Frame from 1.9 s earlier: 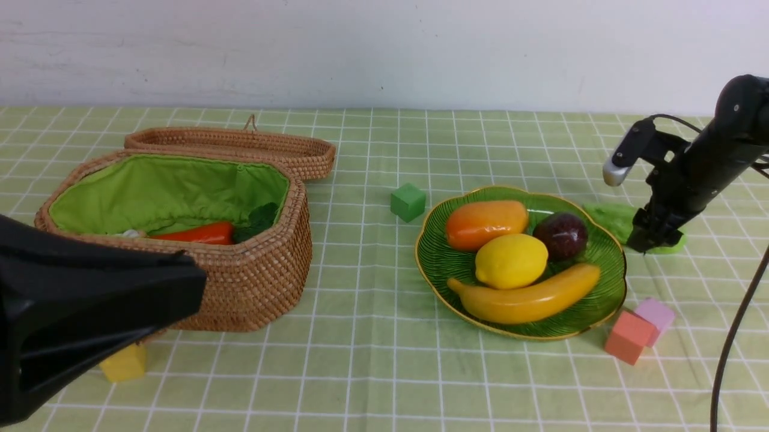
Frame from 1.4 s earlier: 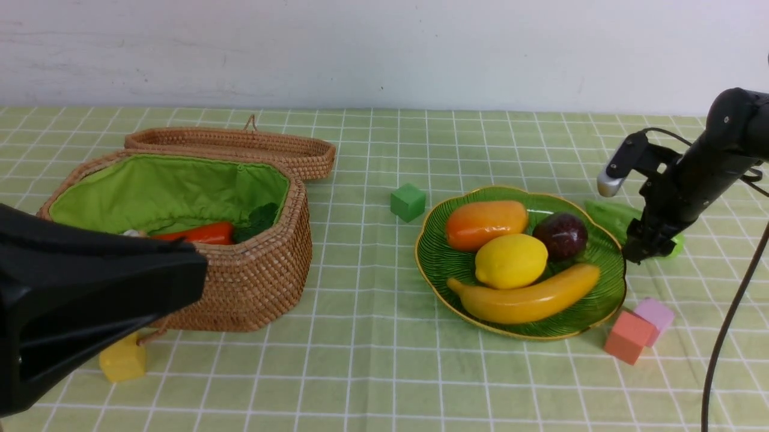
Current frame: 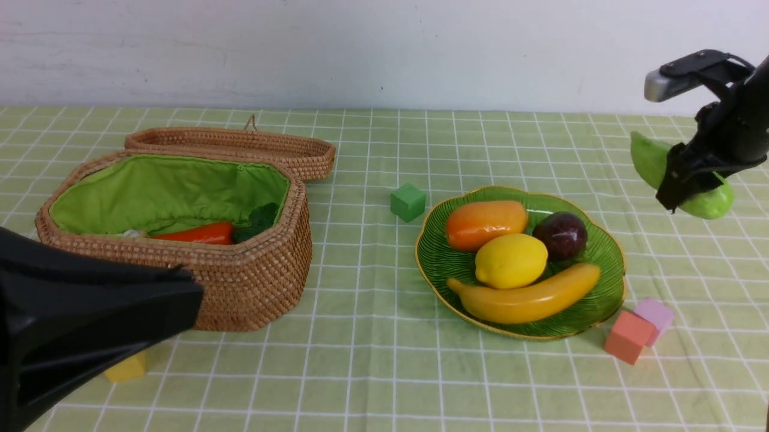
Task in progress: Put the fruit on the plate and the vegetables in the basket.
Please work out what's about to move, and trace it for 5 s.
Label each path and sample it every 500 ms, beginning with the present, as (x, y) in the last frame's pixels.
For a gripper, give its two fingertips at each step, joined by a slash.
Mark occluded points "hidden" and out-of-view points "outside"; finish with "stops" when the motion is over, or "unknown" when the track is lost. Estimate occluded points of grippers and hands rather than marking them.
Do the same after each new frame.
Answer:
light green gourd: (679, 178) (626, 163) (541, 166) (360, 142) (190, 126) (153, 141) (164, 163) (170, 180) (178, 246) (175, 252) (175, 252)
robot's left gripper: (184, 297)/(188, 302) (172, 302)/(176, 307) (108, 287)/(112, 290) (41, 257)/(47, 259) outside outside outside outside outside outside outside
robot's right gripper: (664, 200)/(692, 184) (680, 142)/(720, 131) (544, 198)/(582, 177) (341, 175)/(381, 153) (145, 158)/(188, 132) (143, 172)/(180, 144) (157, 189)/(191, 160) (160, 190)/(195, 158) (158, 197)/(200, 159) (293, 145)/(299, 141) (503, 228)/(504, 228)

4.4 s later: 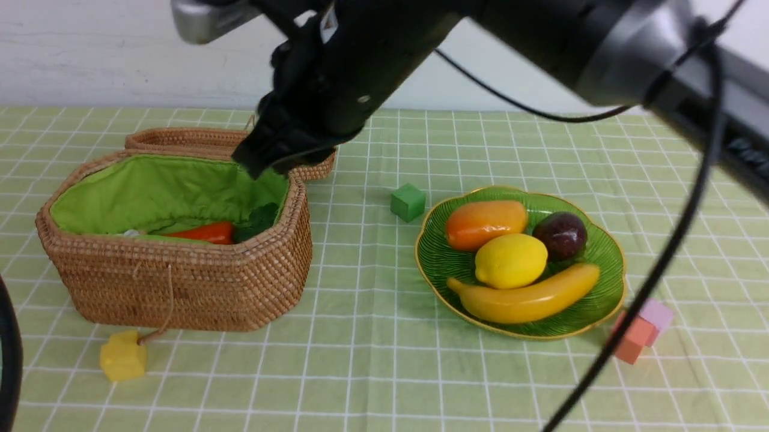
robot's left gripper: outside outside (51, 385)/(51, 385) (52, 387)/(52, 387) (52, 387)/(52, 387) (53, 390)/(54, 390) (53, 390)/(55, 391) (43, 381)/(46, 384) outside outside outside
robot's right gripper: (270, 160)/(281, 150) (463, 185)/(464, 184) (656, 429)/(658, 428) outside/(679, 431) outside outside outside stops

